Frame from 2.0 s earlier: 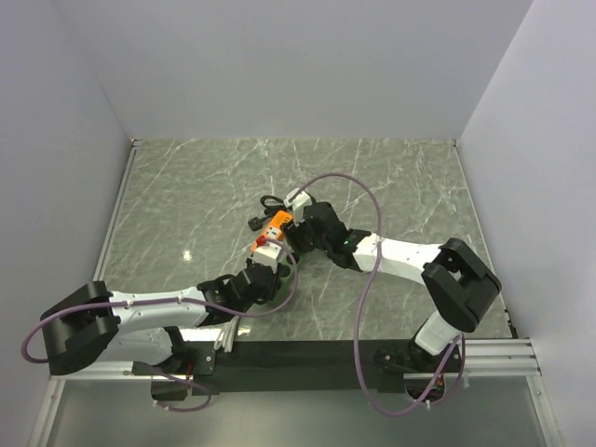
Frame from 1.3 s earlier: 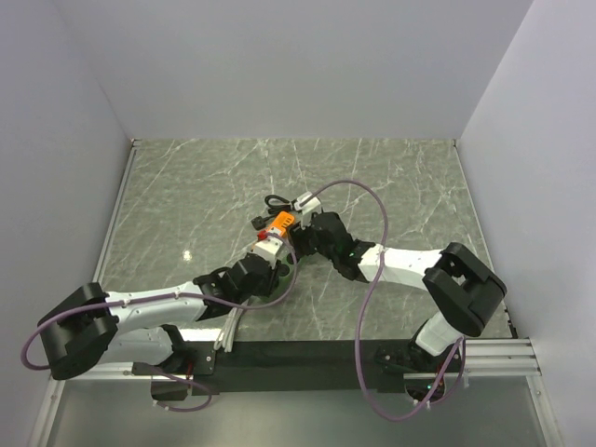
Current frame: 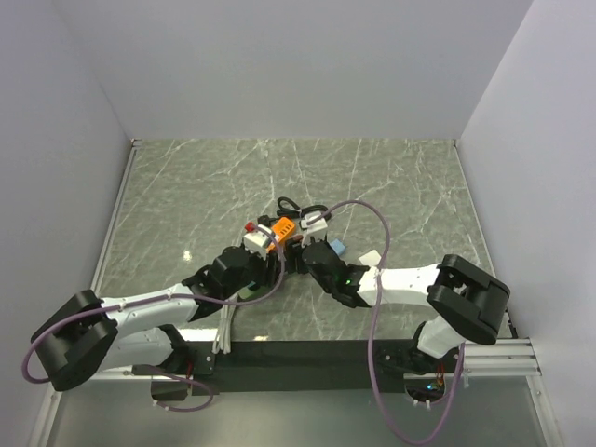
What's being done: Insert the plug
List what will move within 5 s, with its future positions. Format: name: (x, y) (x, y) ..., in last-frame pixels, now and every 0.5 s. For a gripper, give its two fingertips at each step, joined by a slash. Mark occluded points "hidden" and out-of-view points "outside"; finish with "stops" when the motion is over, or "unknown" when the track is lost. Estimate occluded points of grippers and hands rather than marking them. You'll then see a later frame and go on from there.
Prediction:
red cube plug adapter: (293, 246) (291, 248) (289, 248) (289, 249) hidden (298, 253) (307, 261) (304, 257) (302, 254) (300, 252) hidden
robot's left gripper: (270, 256)/(284, 264) (269, 257)/(280, 263) (270, 258)/(281, 263) (273, 262)/(282, 267) (290, 274)/(297, 280) (292, 276)/(299, 280) (288, 279)/(296, 281) (286, 285)/(293, 287) (288, 278)/(295, 280) stops
robot's right gripper: (286, 257)/(305, 250) (283, 258)/(303, 253) (281, 259)/(302, 253) (281, 261)/(302, 255) (284, 257)/(304, 252) (291, 256)/(309, 251) (304, 264)/(321, 258) (301, 261)/(318, 254) (294, 253)/(312, 246) (289, 251)/(308, 243) (292, 256)/(311, 250)

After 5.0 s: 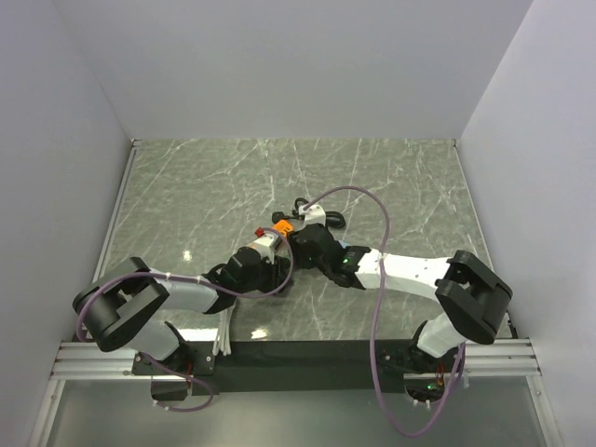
red cube plug adapter: hidden hidden hidden hidden (294, 250) (292, 255) hidden hidden (287, 260) (298, 252) (303, 252)
orange power strip: (269, 238) (269, 238) (268, 238) (265, 238) (262, 238) (255, 235) (251, 234) (241, 232) stops
robot's left gripper: (286, 277)/(291, 280) (283, 276)/(289, 278) (280, 275)/(286, 278) (279, 275)/(284, 277) (278, 275)/(284, 277) (279, 275)/(284, 277) (279, 275)/(284, 277) (276, 270)/(281, 272) (283, 249)/(289, 256) (281, 270)/(284, 280) (290, 268)/(293, 279)
robot's right gripper: (292, 256)/(311, 250) (291, 257)/(311, 251) (288, 254)/(308, 249) (287, 258)/(308, 254) (286, 262)/(307, 259) (286, 267)/(306, 264) (288, 267)/(307, 261) (310, 281)/(328, 271) (291, 279)/(294, 260) (299, 276)/(294, 257) (302, 274)/(296, 255)

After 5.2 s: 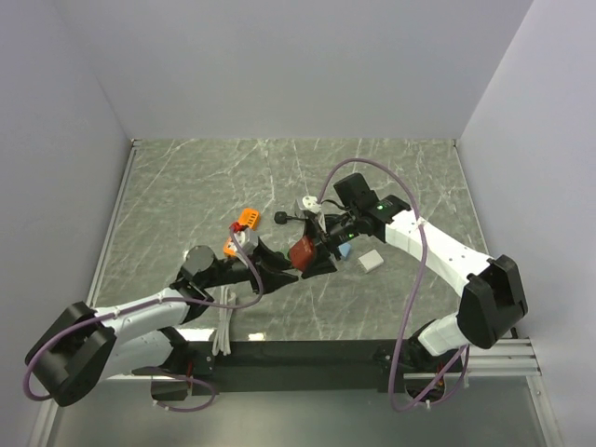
red cube plug adapter: (303, 253) (304, 259) (308, 265) (311, 269) (312, 275) (311, 276) (310, 277) (311, 249) (311, 226) (307, 251) (304, 255)
robot's left gripper: (296, 266)/(298, 277) (302, 270)/(303, 274) (304, 275)/(304, 279) (302, 275)/(303, 279) (302, 281)/(302, 285) (302, 285)/(301, 290) (302, 286)/(301, 291) (298, 259)/(302, 290) (275, 246)/(291, 267) (260, 249)/(281, 262) (249, 243)/(274, 252)
robot's right gripper: (301, 275)/(296, 256) (304, 281)/(297, 263) (301, 283)/(295, 257) (305, 268)/(308, 240) (309, 258)/(317, 229) (315, 287)/(311, 255) (310, 288)/(306, 267) (308, 254)/(315, 236) (308, 219)/(325, 212) (297, 251)/(317, 247) (288, 251)/(308, 249)

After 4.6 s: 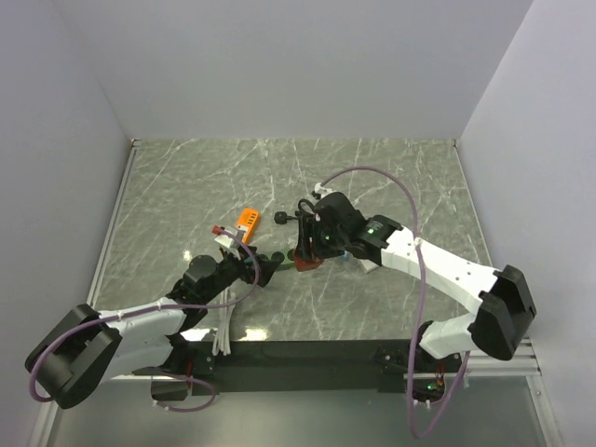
red cube plug adapter: (307, 257) (303, 255) (298, 253) stops
robot's right gripper: (296, 253)/(317, 250) (287, 249)/(307, 247) stops

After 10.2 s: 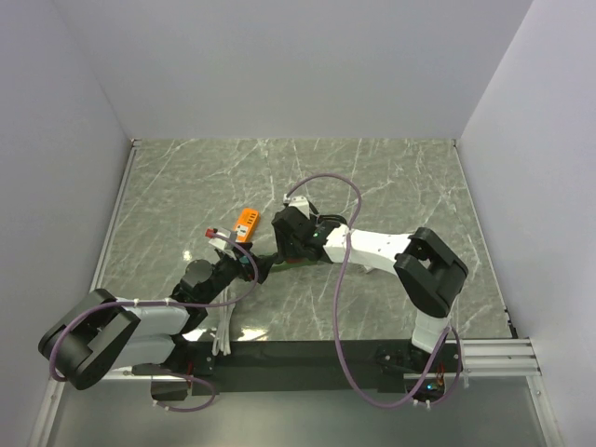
light blue charger plug: hidden hidden hidden hidden (342, 250) (342, 250) (342, 250) hidden (299, 247) (298, 252) (297, 258)
robot's left gripper: (253, 244)/(276, 255) (252, 245)/(275, 256) (253, 246)/(275, 257) (251, 245)/(274, 256) (237, 244)/(263, 249) (226, 245)/(252, 246) (225, 248)/(252, 248) (237, 235)/(263, 241) (252, 227)/(274, 234) (268, 237)/(289, 244) (280, 246)/(296, 253)
robot's right gripper: (285, 258)/(304, 254) (284, 254)/(304, 250) (287, 271)/(315, 262) (285, 257)/(314, 248) (328, 238)/(359, 239) (333, 246)/(361, 248) (335, 243)/(349, 243) (320, 219)/(333, 212) (296, 248)/(300, 233) (291, 264)/(292, 248) (291, 266)/(292, 250)

